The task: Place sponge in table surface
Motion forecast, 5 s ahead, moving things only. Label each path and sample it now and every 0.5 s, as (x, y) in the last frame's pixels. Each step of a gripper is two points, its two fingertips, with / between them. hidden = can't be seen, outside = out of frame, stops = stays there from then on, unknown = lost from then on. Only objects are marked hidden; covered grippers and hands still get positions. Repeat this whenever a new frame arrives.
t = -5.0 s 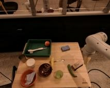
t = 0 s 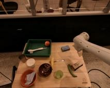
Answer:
robot's right gripper: (80, 57)/(74, 47) (80, 56)/(73, 47) (79, 55)/(73, 46) (79, 54)/(72, 46) (79, 53)/(72, 45) (78, 53)/(71, 44) (77, 52)/(71, 44) (76, 52)/(70, 44) (74, 53)/(68, 45) (73, 53)/(67, 45) (72, 54)/(67, 45)

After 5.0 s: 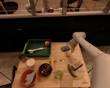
robot's right gripper: (72, 54)/(67, 45) (71, 54)/(66, 46) (71, 54)/(66, 46) (71, 55)/(66, 46) (71, 55)/(66, 47) (71, 55)/(66, 47) (71, 56)/(66, 48) (71, 56)/(66, 48) stops

